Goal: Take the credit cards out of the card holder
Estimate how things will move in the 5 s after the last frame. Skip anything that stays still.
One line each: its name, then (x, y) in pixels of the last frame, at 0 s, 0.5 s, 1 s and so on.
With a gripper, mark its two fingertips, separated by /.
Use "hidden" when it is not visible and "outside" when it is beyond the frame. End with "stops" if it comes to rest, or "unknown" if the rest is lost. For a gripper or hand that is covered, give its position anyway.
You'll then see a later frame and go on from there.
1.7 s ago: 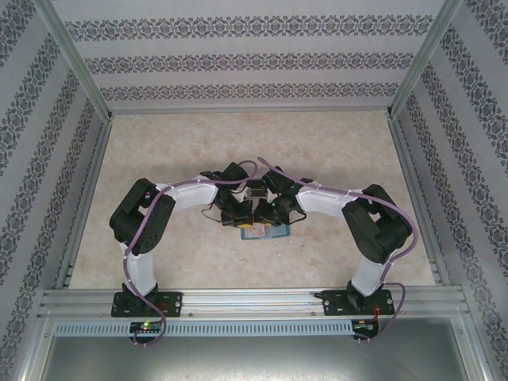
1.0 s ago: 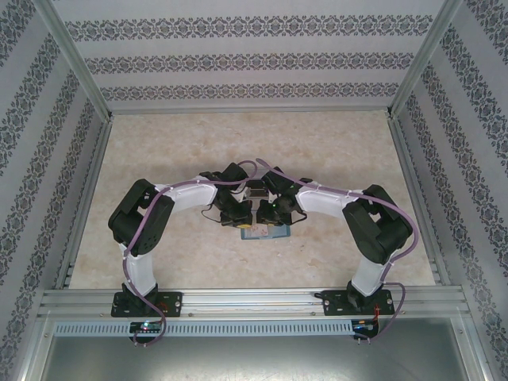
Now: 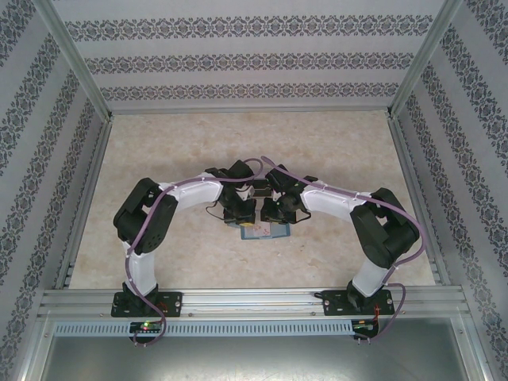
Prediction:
white card with pink floral print: (262, 224) (262, 224) (262, 224) (260, 223) (260, 222) (263, 222) (269, 223) (269, 223) (265, 224) (268, 222) (278, 213)
robot's right gripper: (265, 220)/(271, 221) (265, 220)/(271, 221) (264, 221)/(270, 223) (261, 219)/(267, 220) (262, 218)/(265, 219) (269, 218)/(271, 219) (275, 217)/(276, 218) (272, 217)/(276, 218) (267, 217)/(269, 218) (271, 216)/(272, 216) (280, 206)/(280, 206)

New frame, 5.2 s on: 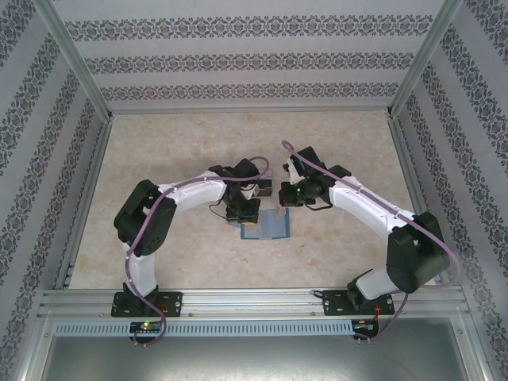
white card with pink floral print: (281, 209) (269, 183) (260, 175) (259, 170) (258, 173) stops
robot's left gripper: (254, 224)/(254, 224) (242, 207)/(242, 207) (220, 203)/(220, 203) (218, 199)/(218, 199) (214, 197)/(214, 197) (214, 198)/(214, 198) (215, 198)/(215, 198) (217, 200)/(217, 200) (223, 202)/(223, 202) (228, 201)/(228, 201) (234, 203)/(234, 203)
robot's right gripper: (282, 200)/(283, 200) (274, 182)/(275, 182) (268, 171)/(268, 171) (261, 164)/(261, 164) (260, 169)/(260, 168) (259, 173)/(259, 173) (259, 177)/(259, 175) (260, 175)/(260, 172) (260, 171)/(261, 166) (257, 167)/(260, 162) (263, 178)/(265, 177)

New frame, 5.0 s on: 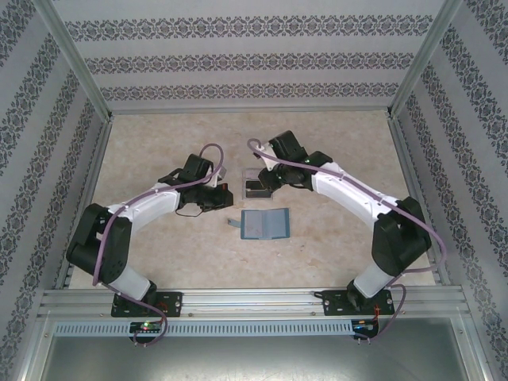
robot's left gripper: (234, 203)/(234, 203) (244, 209)/(244, 209) (248, 217)/(248, 217) (246, 223)/(246, 223) (245, 224)/(245, 224) stops
robot's right gripper: (263, 179)/(265, 177) (263, 186)/(263, 186) (259, 196)/(259, 196) (259, 202)/(260, 202) (255, 209)/(255, 209) (249, 219)/(249, 219) (246, 225)/(247, 225) (250, 225)/(251, 226) (252, 225)/(255, 226) (252, 224)/(260, 225) (253, 224)/(262, 224)

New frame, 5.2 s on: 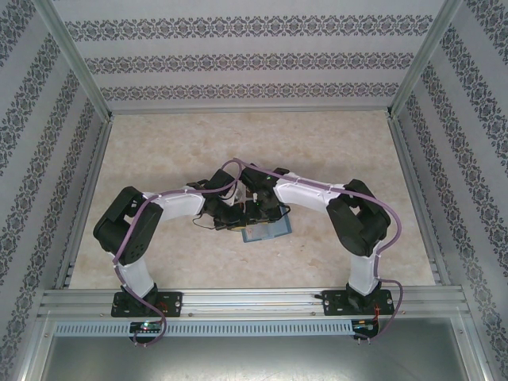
robot's right gripper: (252, 223)/(262, 222) (253, 223)/(265, 222) (253, 224)/(267, 222) (253, 224)/(267, 222) (250, 225)/(265, 223) (252, 225)/(266, 223) (257, 223)/(264, 223) (262, 220)/(264, 220) (260, 222)/(261, 222) (272, 219)/(277, 219) (278, 222)/(287, 221)

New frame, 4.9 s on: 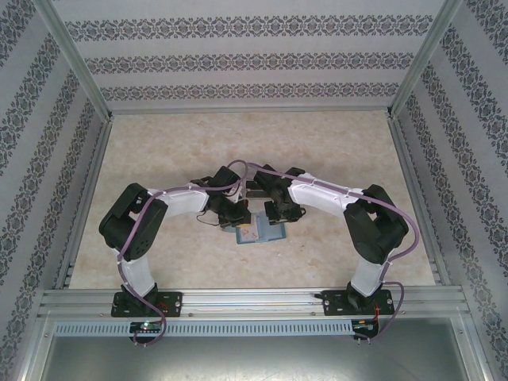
robot's left gripper: (250, 224)/(250, 224) (264, 222)/(264, 222) (269, 225)/(269, 225) (269, 225)/(269, 225) (267, 225)/(267, 225) (259, 215)/(259, 215) (245, 220)/(245, 220) (244, 223)/(244, 223) (243, 229)/(243, 229) stops
robot's right gripper: (276, 222)/(286, 220) (283, 224)/(292, 224) (283, 224)/(292, 224) (279, 220)/(288, 220) (271, 221)/(273, 221) (270, 222)/(273, 222) (257, 222)/(261, 222) (250, 222)/(255, 223) (250, 223)/(256, 224) (254, 223)/(259, 224) (249, 220)/(253, 221)

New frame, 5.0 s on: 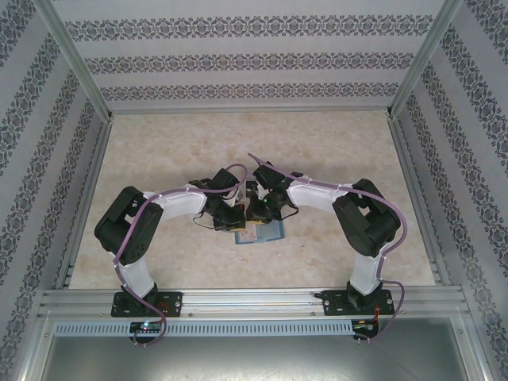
white card with pink floral print: (248, 229) (248, 229) (252, 228) (252, 228) (252, 228) (252, 228) (252, 228) (255, 227) (261, 227) stops
robot's right gripper: (249, 221)/(253, 221) (250, 223)/(256, 223) (252, 222)/(258, 222) (253, 221)/(260, 222) (253, 223)/(261, 224) (251, 223)/(259, 224) (254, 223)/(259, 225) (257, 222)/(258, 222) (265, 221)/(265, 221) (270, 220)/(270, 220) (260, 220)/(265, 220)

